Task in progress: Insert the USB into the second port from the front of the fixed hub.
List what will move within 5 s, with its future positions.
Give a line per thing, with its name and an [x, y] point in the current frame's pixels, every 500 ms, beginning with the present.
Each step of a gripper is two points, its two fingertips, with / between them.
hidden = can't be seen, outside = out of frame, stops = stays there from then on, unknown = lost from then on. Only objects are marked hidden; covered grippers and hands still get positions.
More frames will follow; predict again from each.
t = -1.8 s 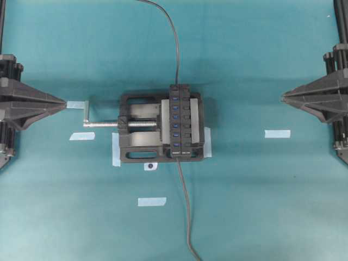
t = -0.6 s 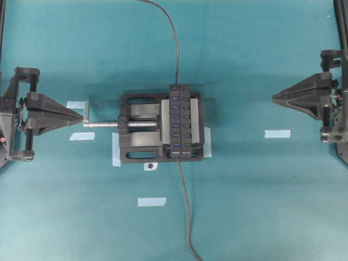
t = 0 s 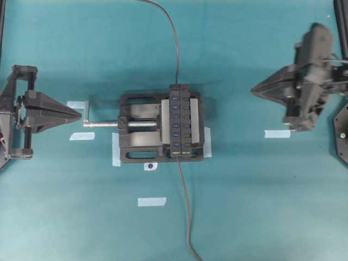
robot's right gripper: [257, 93]/[257, 92] [230, 90]/[230, 89] [198, 84]/[198, 83] [190, 85]/[190, 84] [188, 85]/[188, 82] [183, 100]/[186, 66] [178, 96]/[182, 64] [179, 92]/[181, 67] [178, 90]/[178, 83] [178, 87]/[178, 85] [176, 83]/[176, 80]

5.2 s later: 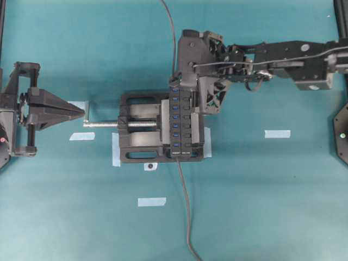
black USB plug with cable: [173, 81] [173, 81] [173, 85] [172, 100] [172, 117] [176, 128] [176, 131] stops
robot's right gripper: [177, 80]/[177, 77] [178, 76]/[178, 73] [177, 78]/[177, 75] [175, 98]/[176, 95] [175, 115]/[175, 112] [180, 125]/[180, 123] [179, 130]/[179, 127] [179, 132]/[179, 130] [180, 131]/[180, 128] [182, 131]/[182, 128] [184, 131]/[184, 129]

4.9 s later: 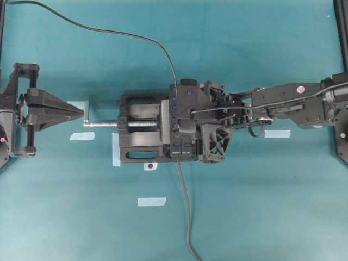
robot's right gripper: [183, 131]/[183, 129] [185, 132]/[185, 129] [182, 131]/[182, 129] [181, 133]/[181, 131] [185, 135]/[185, 133] [186, 135]/[186, 133] [178, 141]/[179, 127] [178, 149]/[180, 119] [183, 148]/[185, 117] [197, 143]/[198, 111] [197, 142]/[199, 109]

